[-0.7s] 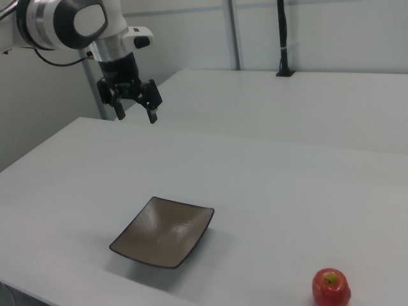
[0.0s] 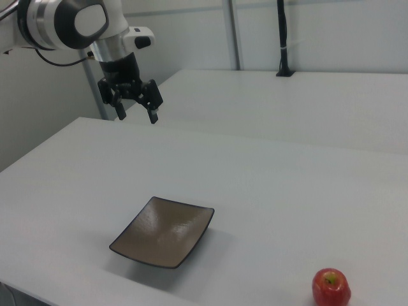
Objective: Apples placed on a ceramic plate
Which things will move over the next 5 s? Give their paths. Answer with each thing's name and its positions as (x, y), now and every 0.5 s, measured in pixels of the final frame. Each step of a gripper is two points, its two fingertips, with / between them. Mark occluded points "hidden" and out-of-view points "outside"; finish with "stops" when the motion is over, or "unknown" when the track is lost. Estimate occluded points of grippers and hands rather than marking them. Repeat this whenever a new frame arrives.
red apple: (331, 289) (331, 289) (331, 289) (331, 289) (331, 289) (331, 289) (331, 289) (331, 290) (330, 292) (315, 273) (273, 218)
black two-finger gripper: (122, 119)/(154, 122) (124, 120)/(156, 125) (128, 122)/(159, 127) (145, 127)/(178, 133) (213, 169)/(255, 172) (269, 211)/(318, 213) (292, 258)/(341, 261) (303, 281)/(348, 282) (309, 295)/(350, 294) (299, 285)/(336, 283) (256, 230)/(294, 227)

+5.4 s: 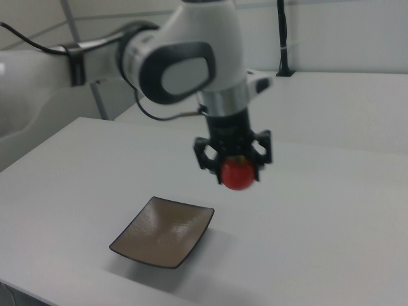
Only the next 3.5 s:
red apple: (238, 171) (175, 162) (147, 179) (156, 214) (162, 221) (168, 227) stops
black two-finger gripper: (220, 184)/(258, 180) (159, 172)/(193, 171) (132, 188)/(163, 187) (143, 220)/(172, 217) (149, 215)/(180, 210) (152, 206)/(185, 201) (131, 162)/(162, 163) (109, 118)/(140, 125)

